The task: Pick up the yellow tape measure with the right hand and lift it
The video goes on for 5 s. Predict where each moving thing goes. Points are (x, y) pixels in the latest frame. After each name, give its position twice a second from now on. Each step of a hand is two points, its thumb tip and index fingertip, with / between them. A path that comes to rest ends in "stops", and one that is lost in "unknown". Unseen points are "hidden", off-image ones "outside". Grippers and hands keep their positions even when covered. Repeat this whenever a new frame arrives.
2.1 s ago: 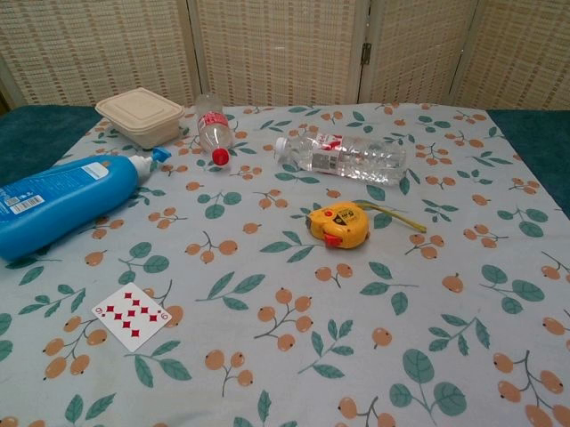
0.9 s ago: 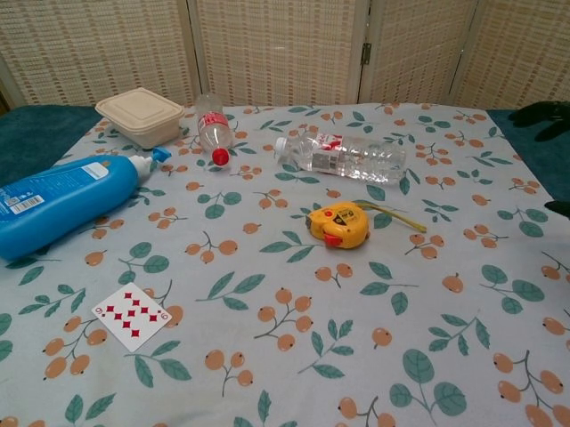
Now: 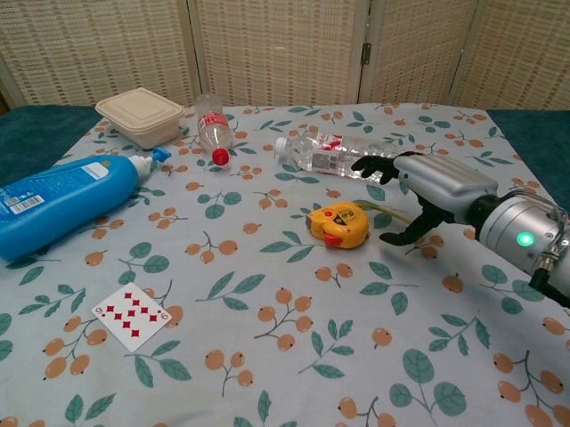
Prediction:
yellow tape measure: (338, 225) (335, 223) (326, 215) (325, 213) (351, 217) (425, 258) (423, 259) (419, 252) (412, 228) (408, 202) (409, 193)
right robot hand: (381, 237)/(362, 175) (356, 243)/(339, 184) (338, 239)/(324, 184) (332, 236)/(327, 192) (362, 241)/(352, 196) (443, 285)/(419, 235) (443, 284)/(408, 212) (430, 281)/(395, 203) (421, 240)/(395, 166) (422, 196)/(405, 132) (427, 200)/(413, 155)

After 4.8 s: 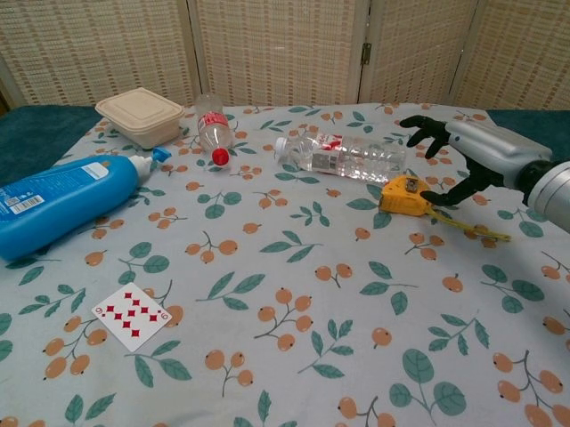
yellow tape measure: (407, 196) (414, 187) (411, 194) (407, 201) (413, 217) (425, 229) (422, 229) (390, 205) (308, 156) (262, 149) (235, 162)
right robot hand: (422, 194)/(409, 145) (436, 212)/(421, 173) (432, 211)/(418, 177) (423, 215)/(410, 182) (423, 231)/(409, 193) (435, 246)/(412, 203) (431, 247)/(410, 205) (396, 223)/(385, 183) (312, 173)/(316, 136) (263, 165)/(273, 132) (237, 179)/(246, 142)
left robot hand: outside outside outside outside outside outside outside outside (81, 140)/(91, 36) (172, 145)/(209, 14) (242, 152)/(289, 21)

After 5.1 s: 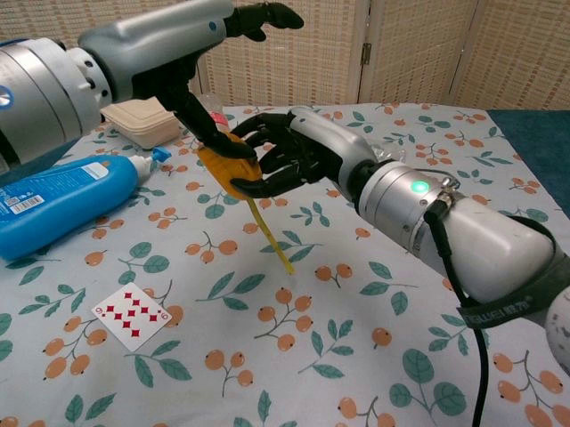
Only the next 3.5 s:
yellow tape measure: (231, 165) (241, 167) (243, 177) (241, 181) (239, 181) (243, 179) (262, 174) (284, 172)
right robot hand: (232, 182)/(241, 144) (241, 185)/(251, 146) (243, 193)/(253, 155) (241, 199)/(250, 160) (241, 199)/(251, 161) (244, 195)/(255, 158) (264, 190)/(274, 153) (289, 188)/(297, 149)
left robot hand: (254, 154)/(301, 24) (232, 159)/(277, 43) (230, 167)/(272, 54) (225, 165)/(262, 70) (217, 140)/(247, 87) (213, 136)/(228, 124) (191, 110)/(198, 107) (163, 84)/(170, 78)

